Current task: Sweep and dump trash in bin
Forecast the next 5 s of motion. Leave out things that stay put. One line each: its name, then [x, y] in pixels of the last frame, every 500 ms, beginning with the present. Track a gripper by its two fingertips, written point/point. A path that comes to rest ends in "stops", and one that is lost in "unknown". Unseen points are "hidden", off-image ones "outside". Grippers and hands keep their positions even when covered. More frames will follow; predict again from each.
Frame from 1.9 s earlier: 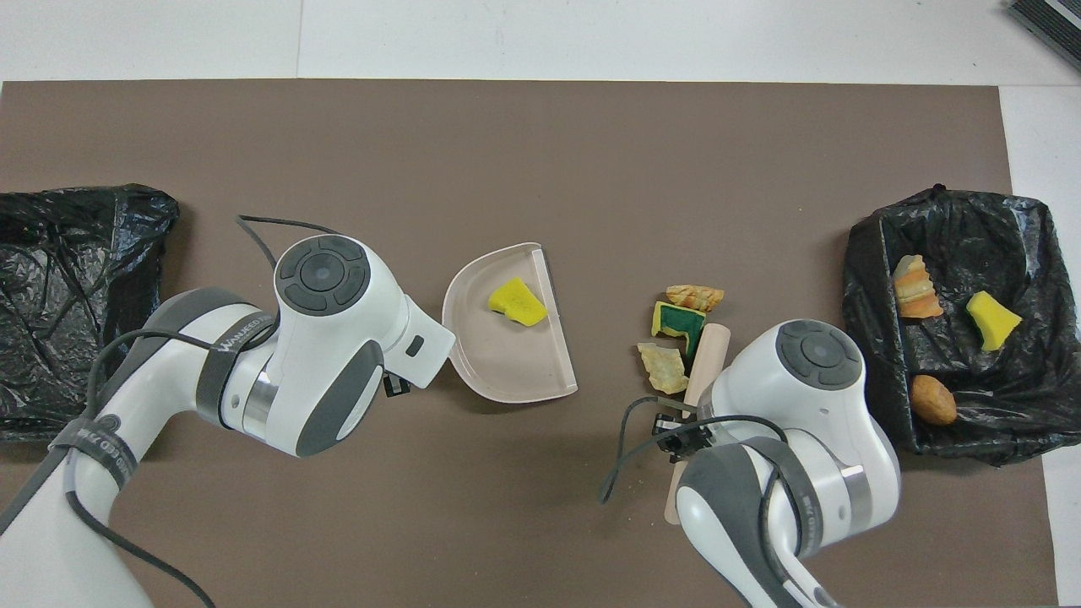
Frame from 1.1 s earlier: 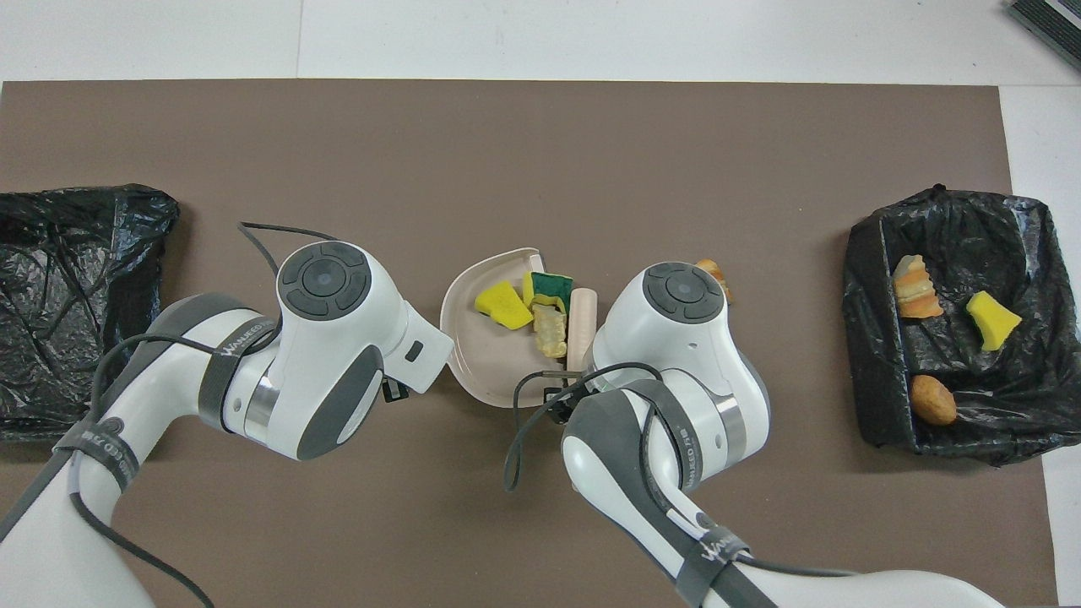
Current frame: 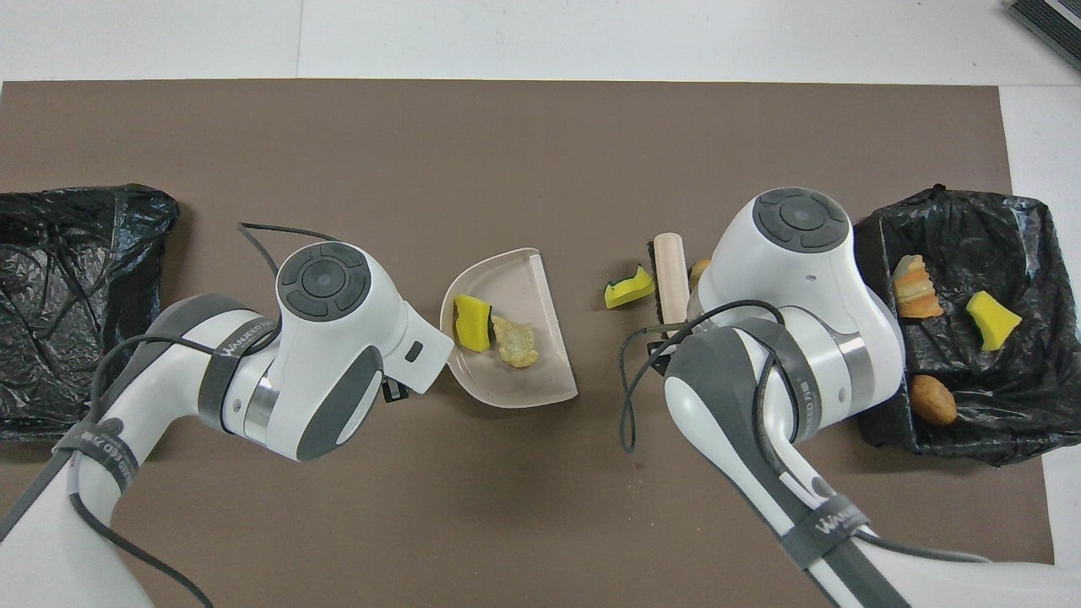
beige dustpan: [486, 334] [486, 334] [486, 334] [486, 334] [486, 334] [486, 334] [479, 323] [459, 301] [331, 254] [176, 233] [35, 262]
beige hand brush: [677, 336] [773, 299] [742, 312] [665, 329] [581, 371] [571, 387] [590, 390] [605, 396] [578, 435] [543, 470] [511, 488]
yellow sponge piece: [471, 323] [471, 323] [471, 323] [471, 323] [479, 306] [477, 309] [467, 297] [445, 276] [310, 238] [148, 227] [15, 250]
yellow and green sponge piece: [630, 289] [706, 228] [684, 208] [604, 234] [550, 270] [533, 280] [520, 265] [494, 240] [352, 190] [182, 165] [42, 181]
pale bread chunk: [513, 341] [513, 341] [513, 341] [513, 341] [492, 351] [490, 351] [485, 338] [467, 314] [344, 267] [190, 246] [59, 263]
orange striped croissant piece: [709, 282] [709, 282] [699, 284] [624, 309] [529, 372] [526, 375] [524, 355] [509, 326] [392, 270] [242, 239] [87, 261]
robot's left gripper: [400, 367]/[395, 346] [400, 367]/[395, 347] [399, 368]/[395, 347] [399, 368]/[394, 348] [399, 368]/[394, 348] [399, 368]/[394, 348] [399, 369]/[392, 350] [385, 351]/[375, 332] [278, 321]/[263, 305] [101, 318]/[81, 307] outside
robot's right gripper: [695, 376]/[677, 378] [796, 332]/[779, 335] [755, 339]/[739, 343] [685, 358]/[670, 365] [604, 401]/[589, 409] [595, 427]/[579, 435] [610, 442]/[592, 449] [626, 445]/[606, 447] [601, 486]/[581, 488] [552, 528]/[533, 529] [525, 531]/[507, 532]

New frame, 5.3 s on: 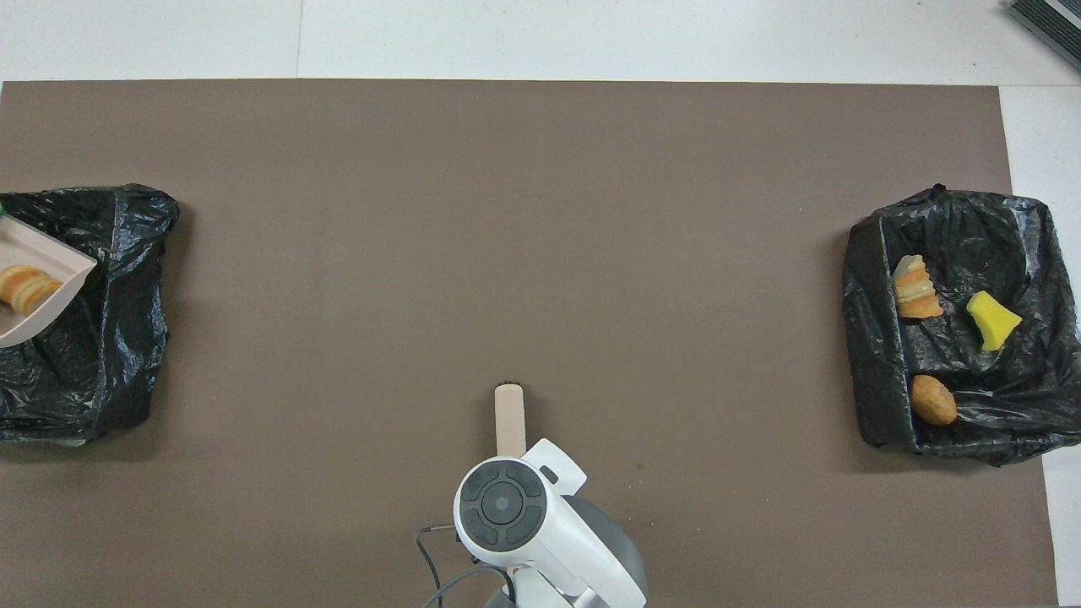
beige dustpan: [3, 284] [7, 326] [5, 344] [3, 351] hidden hidden [17, 213] [83, 204] [193, 205] [338, 215] [471, 222]
yellow and green sponge piece: hidden [7, 265] [32, 285] [36, 280] [35, 282] [30, 289] [30, 289] [30, 289] [30, 289] hidden [30, 289]
orange striped croissant piece: [25, 289] [22, 341] [19, 360] [29, 351] [29, 340] [30, 339] [30, 339] [30, 339] [30, 339] hidden [30, 339]
robot's left gripper: outside outside outside outside outside outside outside [31, 280]/[7, 261] [252, 315]/[227, 303] [437, 310]/[415, 303] [494, 312]/[472, 309]
robot's right gripper: [526, 530]/[509, 531] [533, 529]/[500, 530] [560, 518]/[490, 522] [626, 445]/[547, 455] [760, 338]/[677, 362] [911, 284]/[819, 303] [1010, 271]/[913, 277] [1026, 272]/[931, 275] [1040, 276]/[945, 276] [1039, 282]/[945, 282] [1022, 290]/[930, 287]

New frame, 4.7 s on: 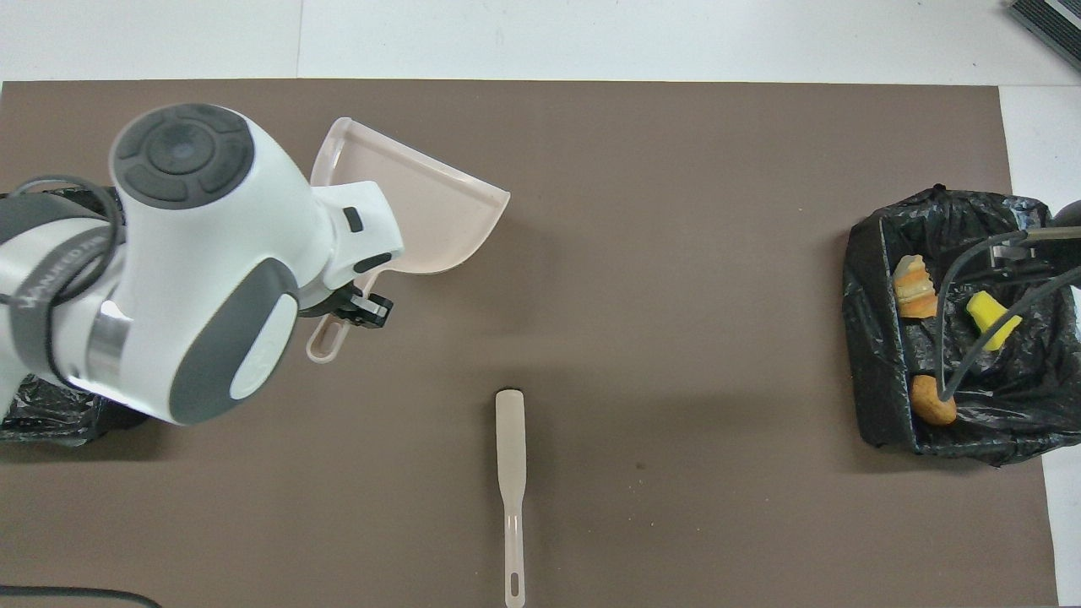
beige dustpan: [399, 216] [506, 225] [520, 256] stops
robot's left gripper: [477, 313]/[455, 308] [500, 317]/[479, 315] [516, 334]/[495, 332] [509, 310]/[451, 307] [398, 256]/[327, 266] [257, 271]/[181, 274] [169, 286]/[84, 286] [95, 328]/outside [76, 343]/outside [76, 345]/outside [79, 348]/outside
robot's right gripper: [1039, 283]/[944, 283] [1017, 302]/[926, 298] stops

